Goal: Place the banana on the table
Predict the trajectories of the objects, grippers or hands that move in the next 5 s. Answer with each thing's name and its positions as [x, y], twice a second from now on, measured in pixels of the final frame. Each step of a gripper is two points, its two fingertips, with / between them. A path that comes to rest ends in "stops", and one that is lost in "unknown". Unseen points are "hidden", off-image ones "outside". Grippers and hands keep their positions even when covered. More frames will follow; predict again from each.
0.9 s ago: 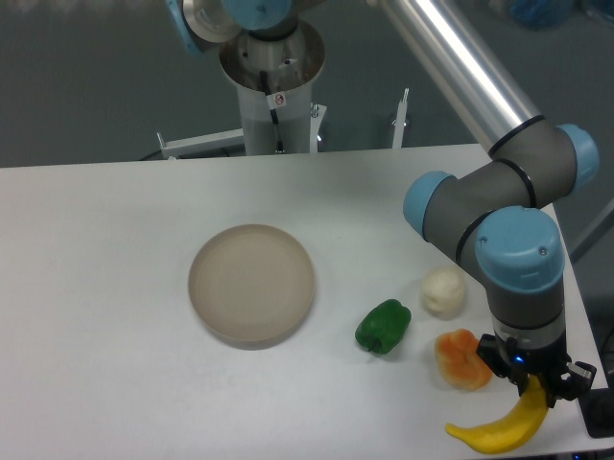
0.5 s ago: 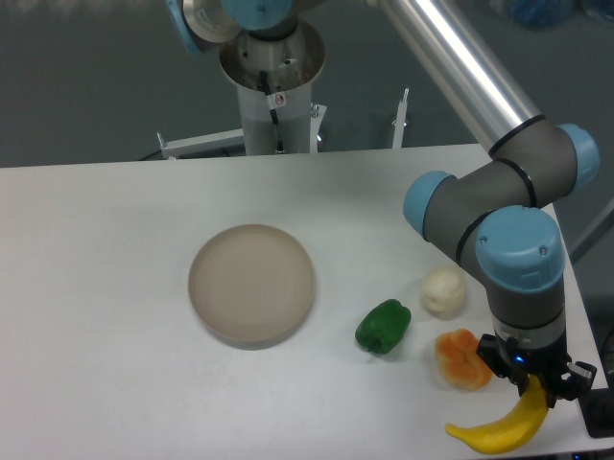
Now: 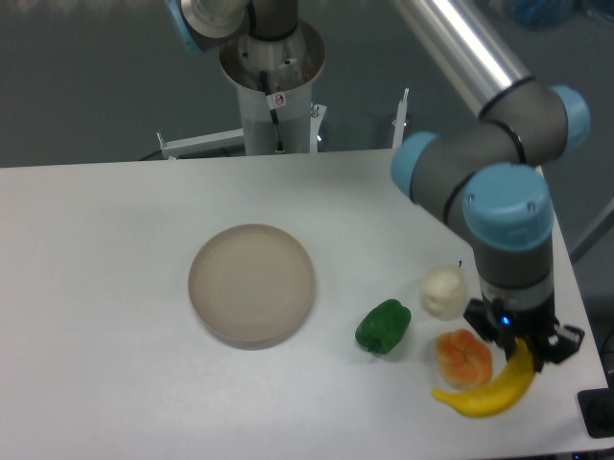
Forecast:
yellow banana: [495, 391] [461, 321] [427, 252] [395, 214] [366, 216] [364, 235] [366, 243] [368, 245] [369, 245] [371, 245] [376, 242]
gripper: [537, 366]/[519, 359] [502, 273]/[485, 267] [461, 218]/[447, 211] [419, 199]/[407, 192] [393, 206]/[382, 199] [389, 224]/[377, 218] [390, 230]/[378, 224] [393, 231]/[378, 224] [394, 233]/[380, 226] [396, 234]/[381, 226] [403, 233]/[383, 222]

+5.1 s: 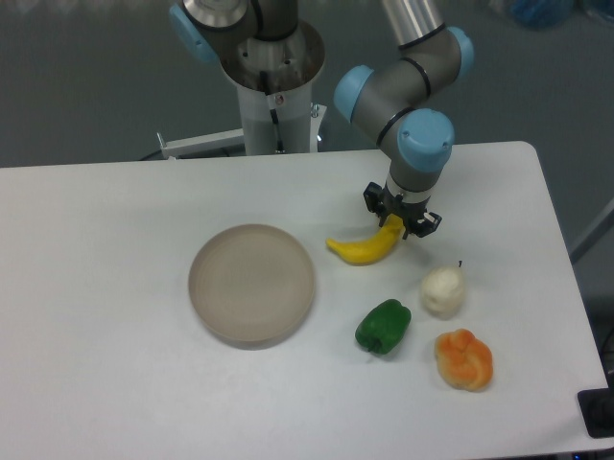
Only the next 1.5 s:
gripper: [406, 234]/[382, 221] [442, 244]/[398, 224] [502, 268]/[449, 249] [539, 301]/[480, 281]

